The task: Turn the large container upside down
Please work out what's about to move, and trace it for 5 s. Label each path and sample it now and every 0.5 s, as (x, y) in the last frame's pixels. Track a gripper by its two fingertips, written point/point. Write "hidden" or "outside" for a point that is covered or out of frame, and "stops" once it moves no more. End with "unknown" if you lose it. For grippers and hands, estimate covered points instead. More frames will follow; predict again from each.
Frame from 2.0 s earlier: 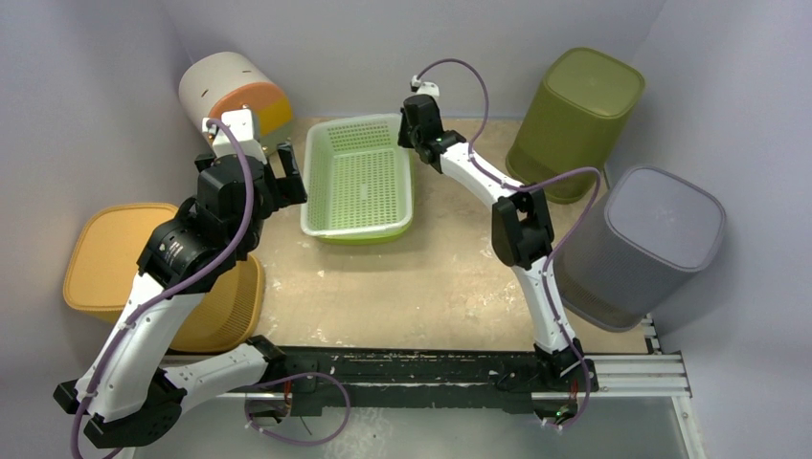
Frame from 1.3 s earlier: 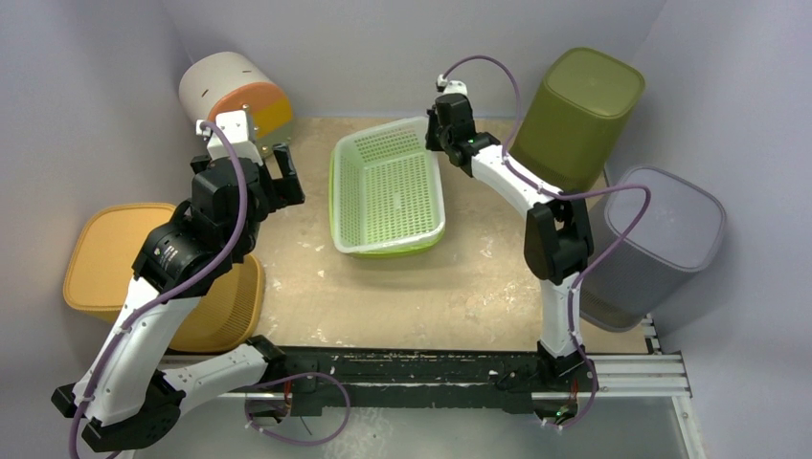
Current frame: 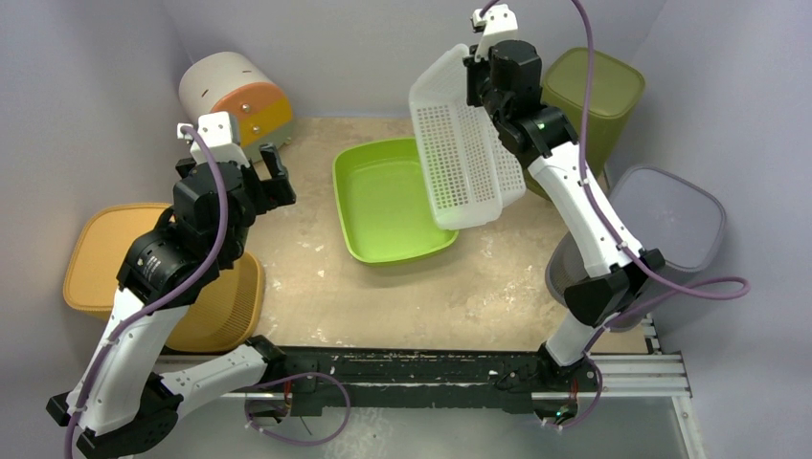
white perforated basket: (466, 142) (513, 150) (510, 182) (486, 199) (460, 203) (469, 205) stops
lime green tub: (395, 200) (395, 200) (395, 200) (395, 200) (386, 202) (386, 202) (386, 202) (386, 202) (383, 201) (374, 198) (343, 188)
robot's left gripper: (235, 177)/(284, 169) (233, 178)/(282, 169) (238, 180)/(287, 172) (236, 184)/(284, 176) (233, 187)/(282, 178) (231, 189)/(280, 179) (234, 189)/(283, 180) (226, 166)/(276, 155) (217, 167)/(268, 153) (207, 170)/(257, 156) (205, 171)/(256, 157)
robot's right gripper: (473, 73)/(474, 73) (511, 71)/(512, 70) (502, 108)/(502, 108) (451, 131)/(452, 131) (396, 156)/(397, 156) (408, 169)/(408, 169) (399, 162)/(417, 153) (338, 210)/(354, 196) (330, 239)/(343, 228) (333, 231)/(338, 227) (311, 223)/(314, 220)

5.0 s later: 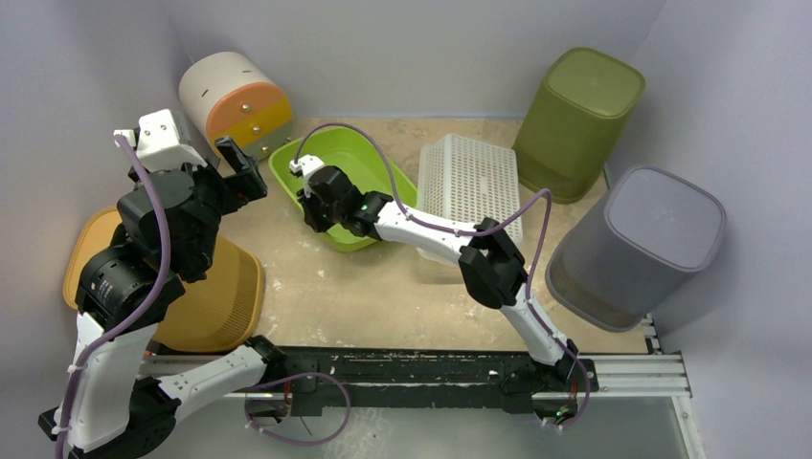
lime green tub: (343, 188) (331, 188) (314, 184) (319, 173) (342, 165) (346, 166) (338, 181) (339, 186) stops
robot's left gripper: (204, 172)/(255, 157) (203, 172)/(254, 157) (192, 161)/(244, 145) (196, 159)/(249, 143) (207, 160)/(260, 147) (224, 162)/(276, 152) (231, 162)/(282, 152) (236, 165)/(286, 156) (249, 177)/(297, 169) (277, 207)/(319, 201) (293, 223)/(332, 218)
robot's right gripper: (307, 221)/(309, 219) (297, 218)/(299, 216) (296, 166)/(298, 167) (321, 175)/(321, 176) (365, 151)/(365, 152) (393, 173)/(393, 175) (390, 189)/(391, 190) (372, 183)/(385, 185) (381, 166)/(417, 162) (426, 196)/(464, 191) (442, 210)/(481, 205)

